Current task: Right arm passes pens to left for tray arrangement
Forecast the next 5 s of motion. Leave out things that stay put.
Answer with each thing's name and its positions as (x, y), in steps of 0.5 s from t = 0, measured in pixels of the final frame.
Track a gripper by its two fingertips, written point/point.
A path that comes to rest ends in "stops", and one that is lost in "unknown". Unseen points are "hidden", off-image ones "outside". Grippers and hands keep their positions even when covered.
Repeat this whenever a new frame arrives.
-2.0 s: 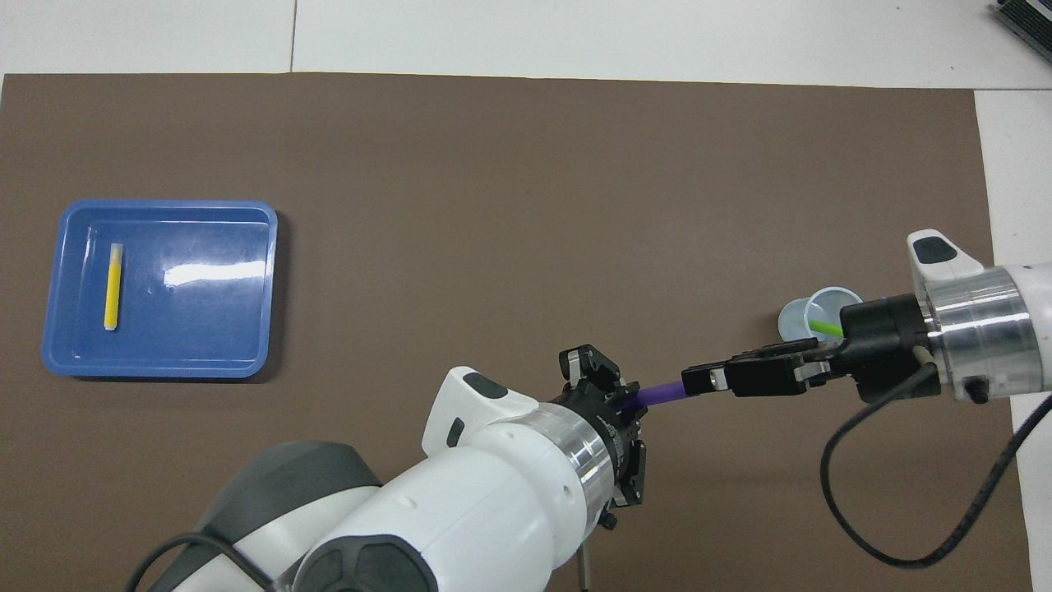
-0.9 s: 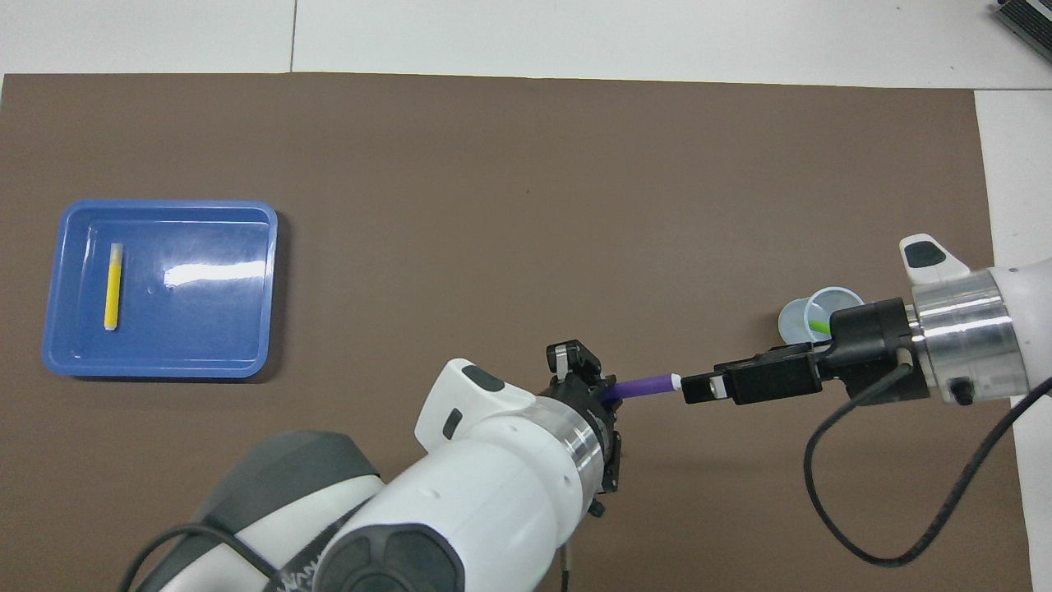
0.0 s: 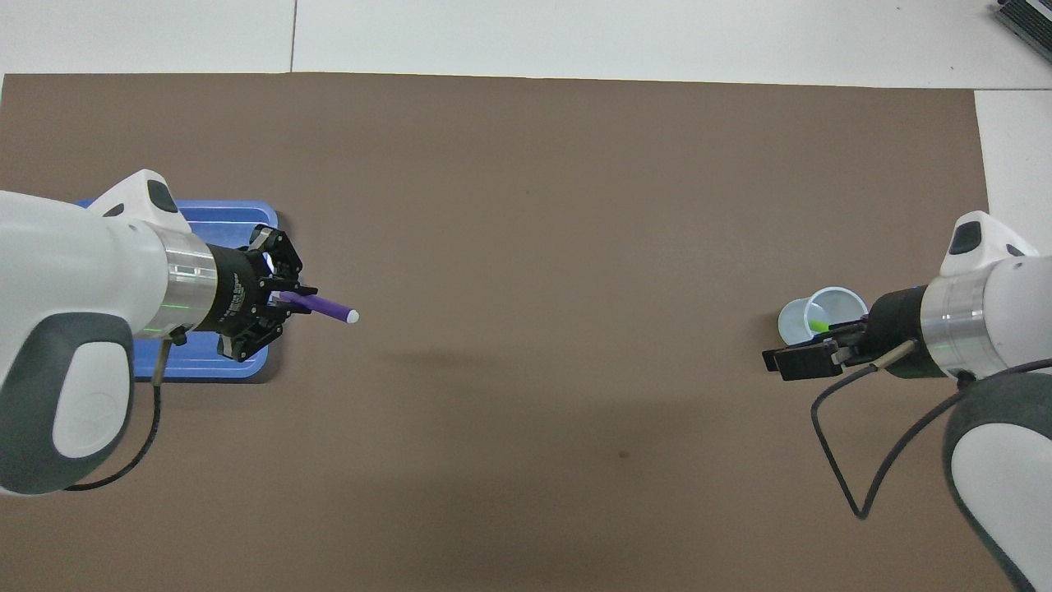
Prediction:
purple pen: (312, 304) (199, 313) (142, 309) (147, 301) (146, 303) (154, 303) (159, 304) (159, 304) hidden hidden hidden
robot's left gripper: (311, 289)/(307, 303) (206, 294)/(197, 305) (146, 302)/(134, 305) (151, 298)/(139, 298) (152, 296)/(141, 296) (156, 296)/(138, 296) (133, 295)/(112, 295) (173, 290)/(145, 299) (270, 296)/(233, 327) (365, 330)/(311, 395) (368, 327)/(319, 398)
robot's right gripper: (828, 337)/(768, 361) (871, 316)/(804, 343) (897, 314)/(830, 340) (904, 312)/(838, 337) (896, 304)/(835, 328) (886, 312)/(832, 332) (874, 317)/(837, 331) (869, 324)/(835, 337) (861, 327)/(842, 334) (852, 329)/(852, 329) (870, 326)/(839, 337)

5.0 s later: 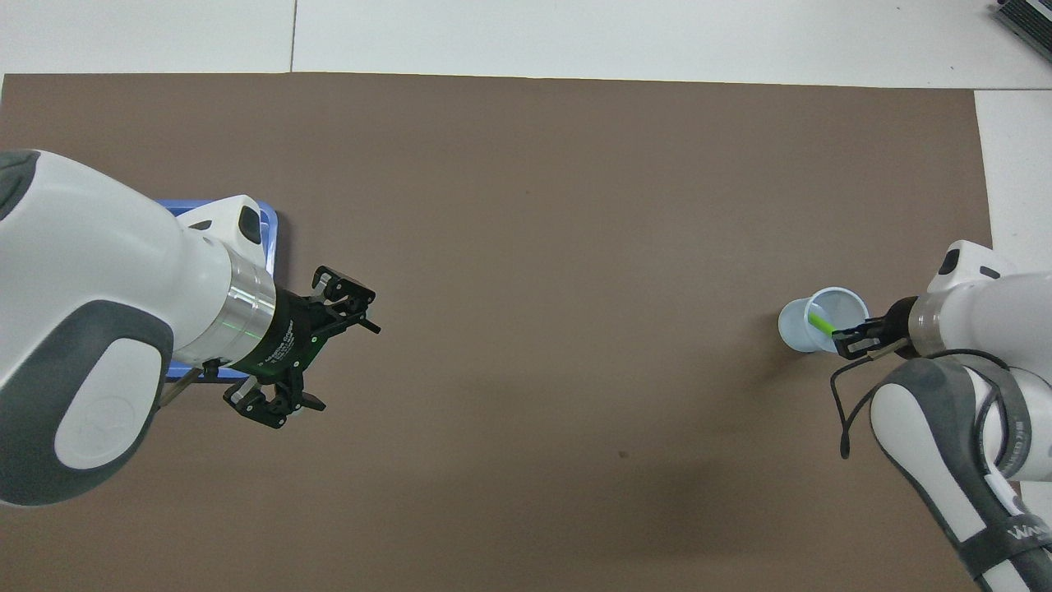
green pen: (822, 324) (822, 324) (822, 324) (822, 324) (822, 324) (824, 325) (825, 324) (838, 323) (864, 321) (853, 337) (790, 347)
robot's right gripper: (869, 325)/(838, 337) (873, 328)/(842, 340) (873, 329)/(841, 341) (871, 334)/(840, 346) (868, 337)/(843, 347) (863, 341)/(844, 349) (859, 343)/(848, 347) (862, 337)/(852, 341) (899, 335)/(888, 339) (899, 354)/(887, 360) (838, 361)/(829, 369)

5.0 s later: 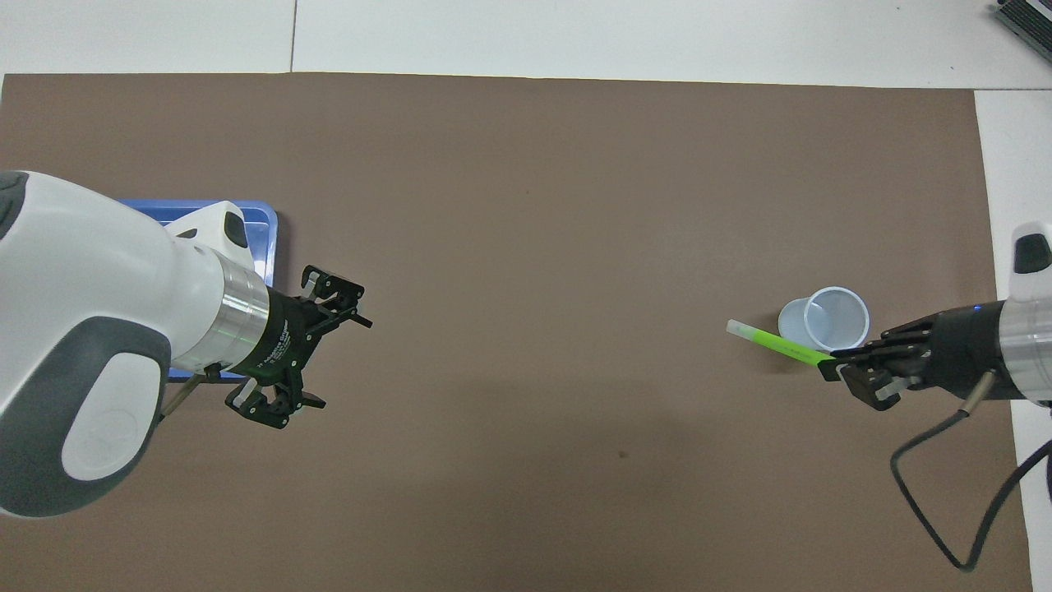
green pen: (787, 347) (711, 369) (674, 380) (629, 391) (625, 390) (623, 390) (619, 396) (609, 407) (602, 414) stops
robot's left gripper: (362, 322)/(319, 395) (376, 309)/(345, 388) (461, 317)/(445, 402) (567, 341)/(569, 432) (631, 359)/(633, 452) (630, 362)/(627, 443) (637, 379)/(634, 435) (626, 400)/(625, 409) (620, 405)/(619, 413) stops
robot's right gripper: (835, 362)/(826, 369) (759, 381)/(752, 391) (726, 389)/(719, 400) (684, 401)/(678, 412) (678, 400)/(672, 412) (677, 397)/(671, 410) (673, 398)/(668, 411) (663, 410)/(658, 423) stops

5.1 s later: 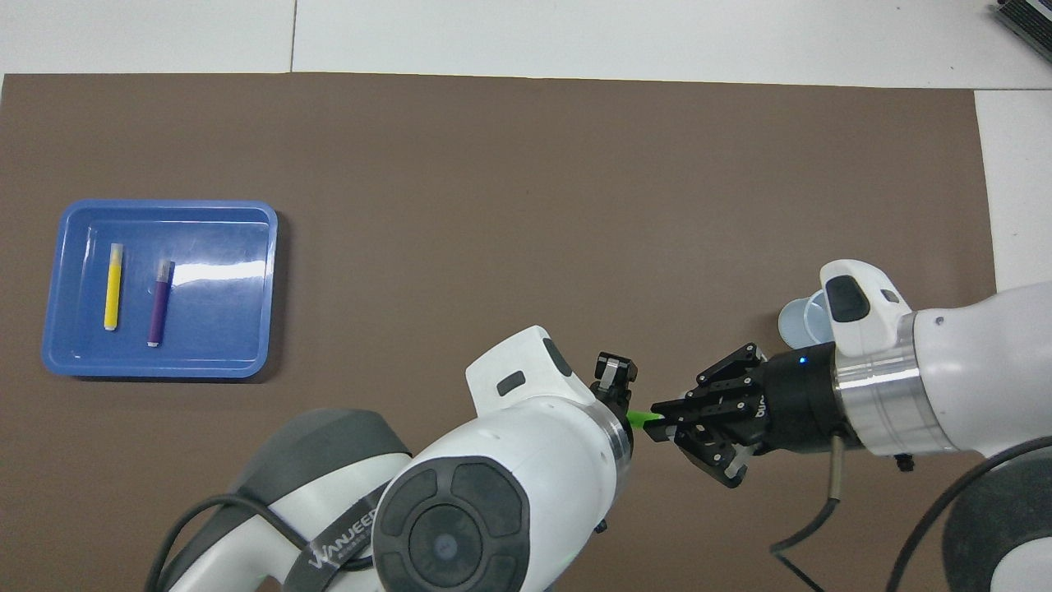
green pen: (602, 414) (603, 414) (605, 412) (605, 411) (603, 411) (602, 416) (600, 418) (601, 417) (608, 410) (610, 401) (614, 395)
robot's left gripper: (620, 407)/(618, 416) (620, 403)/(614, 429) (618, 404)/(613, 427) (614, 394)/(604, 434) (608, 400)/(604, 415) (604, 410)/(604, 413) (602, 413)/(601, 417) (602, 413)/(601, 417) (606, 395)/(594, 440) (600, 386)/(588, 431) (598, 372)/(593, 401)

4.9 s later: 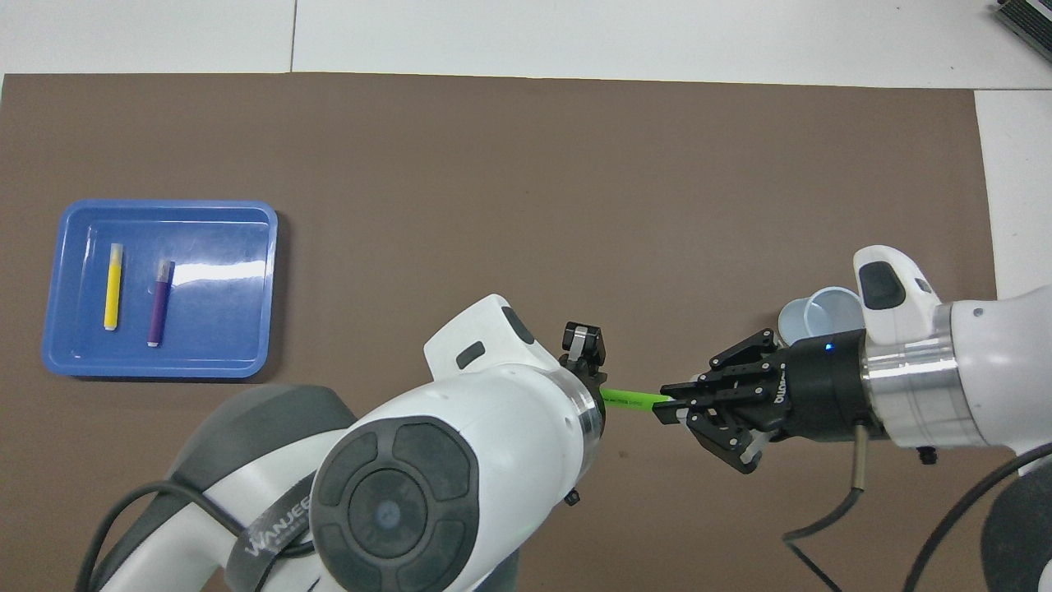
green pen: (613, 396) (616, 390) (616, 390) (616, 390) (616, 390) (616, 391) (607, 392) (544, 380) (356, 343) (229, 322) (177, 310)
robot's left gripper: (596, 373)/(591, 403) (600, 375)/(597, 392) (599, 375)/(597, 392) (599, 375)/(597, 392) (599, 375)/(597, 392) (599, 375)/(597, 392) (603, 379)/(601, 396) (546, 366)/(542, 382) (363, 318)/(355, 330) (224, 310)/(212, 319) (184, 303)/(171, 307)
robot's right gripper: (666, 399)/(661, 412) (668, 396)/(662, 409) (667, 396)/(662, 409) (667, 396)/(662, 409) (667, 396)/(662, 409) (667, 396)/(662, 409) (683, 376)/(658, 427) (705, 369)/(667, 433) (799, 355)/(747, 410) (899, 338)/(833, 387) (952, 336)/(874, 374)

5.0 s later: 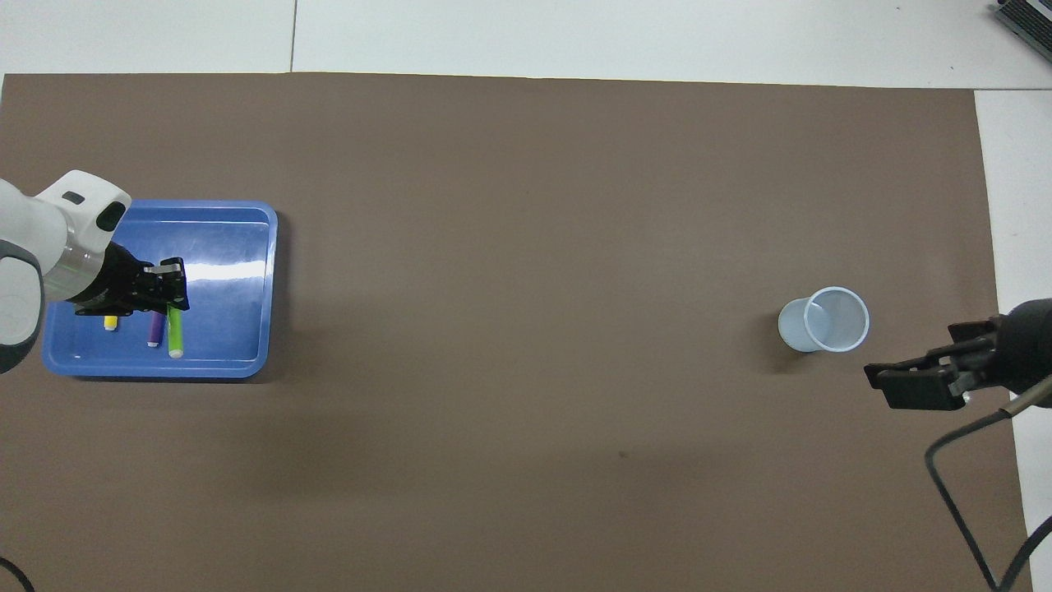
green pen: (174, 309) (195, 288) (210, 289) (219, 296) (210, 298) (188, 300) (173, 301) stops
robot's left gripper: (182, 301)/(169, 306) (202, 277)/(191, 279) (218, 278)/(206, 279) (226, 284)/(215, 285) (241, 282)/(197, 288) (210, 262)/(149, 271) (155, 275)/(84, 287) (107, 297)/(19, 308) (60, 310)/outside (87, 292)/outside (98, 279)/(9, 291)
robot's right gripper: (954, 336)/(875, 374) (968, 345)/(886, 373) (985, 355)/(904, 373) (988, 339)/(907, 347) (1006, 326)/(922, 333) stops

